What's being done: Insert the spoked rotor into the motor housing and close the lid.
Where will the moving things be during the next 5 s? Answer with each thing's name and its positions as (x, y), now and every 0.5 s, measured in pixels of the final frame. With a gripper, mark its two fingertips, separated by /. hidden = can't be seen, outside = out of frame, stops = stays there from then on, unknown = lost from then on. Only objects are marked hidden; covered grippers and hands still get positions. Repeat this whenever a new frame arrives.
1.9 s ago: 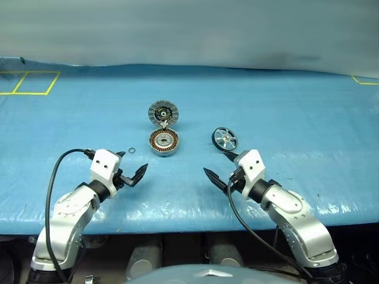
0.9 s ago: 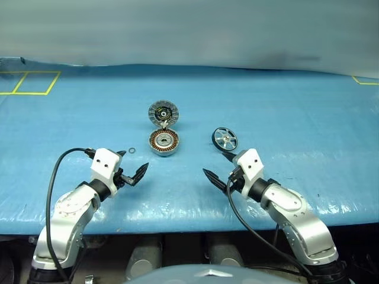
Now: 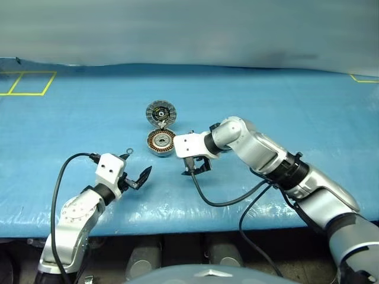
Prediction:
motor housing with hinged lid: (162, 129) (160, 129) (159, 130) (158, 130) (158, 131) (170, 139) (179, 146) (180, 149) stops
left gripper: (130, 154)/(152, 166) (133, 160)/(155, 172) (136, 167)/(158, 179) (137, 168)/(159, 179) (137, 167)/(159, 178) (135, 165)/(158, 176) (136, 163)/(158, 175) (137, 161)/(158, 173) (137, 159)/(159, 171) (138, 157)/(159, 170) (123, 146)/(147, 154)
right gripper: (181, 174)/(183, 145) (172, 166)/(173, 139) (163, 158)/(163, 133) (160, 158)/(159, 134) (160, 156)/(159, 137) (171, 163)/(169, 144) (181, 171)/(178, 151) (182, 170)/(180, 149) (180, 166)/(181, 144) (179, 163)/(182, 139) (198, 165)/(212, 150)

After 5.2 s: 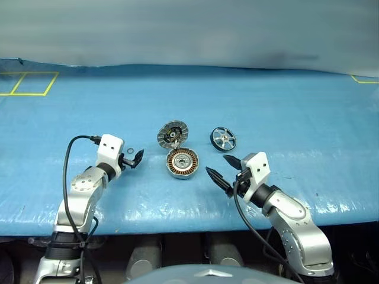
small metal ring: (130, 151) (132, 150) (147, 154) (166, 158) (184, 162) stops
left gripper: (120, 144)/(144, 149) (127, 146)/(150, 150) (144, 149)/(160, 153) (163, 153)/(173, 158) (182, 157)/(186, 163) (186, 158)/(190, 163) (186, 156)/(192, 163) (186, 153)/(194, 163) (186, 146)/(197, 162) (174, 161)/(176, 163) (163, 164)/(165, 166)
right gripper: (205, 167)/(223, 155) (208, 168)/(226, 157) (207, 171)/(225, 160) (205, 176)/(222, 163) (203, 180)/(219, 167) (200, 187)/(214, 173) (200, 186)/(216, 173) (201, 184)/(217, 172) (201, 182)/(216, 169) (199, 164)/(207, 157) (184, 160)/(188, 155)

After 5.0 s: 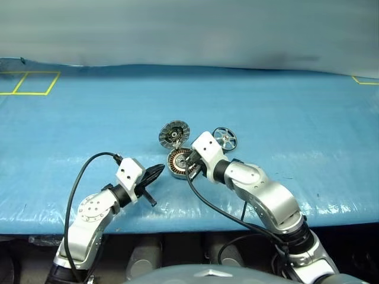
left gripper: (163, 164)/(165, 166) (162, 169)/(164, 171) (162, 171)/(163, 172) (161, 172)/(163, 174) stops
right gripper: (184, 160)/(188, 155) (182, 162)/(185, 158) (181, 162)/(183, 159) (178, 162)/(181, 159) (178, 161)/(181, 157) (179, 160)/(181, 156) (185, 152)/(188, 148) (218, 149)/(222, 141) (221, 139)/(225, 131) (217, 141)/(223, 133) (219, 141)/(223, 134)

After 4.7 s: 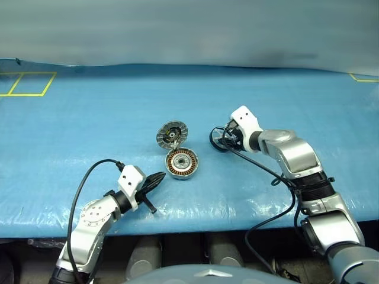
spoked rotor: (222, 139) (222, 138) (224, 135) (208, 143) (192, 153) (186, 155) (184, 153) (183, 153) (182, 155) (180, 156) (179, 158)
right gripper: (219, 141)/(223, 134) (220, 140)/(223, 135) (221, 138)/(224, 133) (206, 146)/(208, 141) (191, 157)/(193, 152) (186, 158)/(188, 153) (184, 157)/(186, 152) (183, 157)/(185, 152) (181, 158)/(183, 154) (180, 160)/(182, 155) (179, 162)/(181, 156)

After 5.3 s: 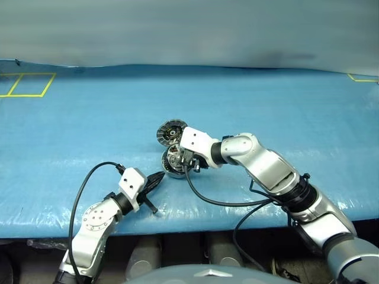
motor housing with hinged lid: (175, 150) (175, 150) (175, 150) (176, 149) (175, 149) (175, 149) (175, 150) (177, 156) (178, 161) stops
left gripper: (163, 172)/(165, 173) (162, 173)/(163, 175) (162, 173)/(163, 175) (153, 128)/(155, 130) (159, 112)/(160, 114) (167, 114)/(168, 116) (172, 119)/(173, 121) (177, 134)/(177, 136) (181, 155)/(181, 157) (177, 152)/(178, 154) (170, 152)/(171, 154)
right gripper: (179, 164)/(181, 156) (182, 177)/(184, 149) (179, 157)/(185, 146) (191, 170)/(192, 167) (193, 172)/(194, 171) (194, 171)/(195, 169) (196, 171)/(198, 170) (198, 172)/(200, 171) (200, 170)/(201, 169) (191, 157)/(199, 152) (180, 149)/(194, 140)

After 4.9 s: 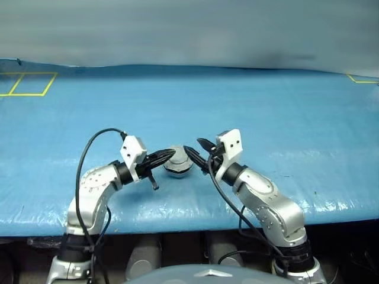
left gripper: (174, 150)/(175, 151) (152, 161)/(154, 163) (155, 165)/(156, 167) (158, 167)/(159, 169) (157, 166)/(158, 168) (157, 166)/(158, 168) (158, 167)/(159, 169) (158, 169)/(160, 171) (160, 162)/(161, 164) (163, 150)/(165, 152) (165, 150)/(167, 152)
right gripper: (184, 146)/(197, 139) (167, 159)/(182, 144) (167, 161)/(181, 146) (168, 162)/(180, 147) stops

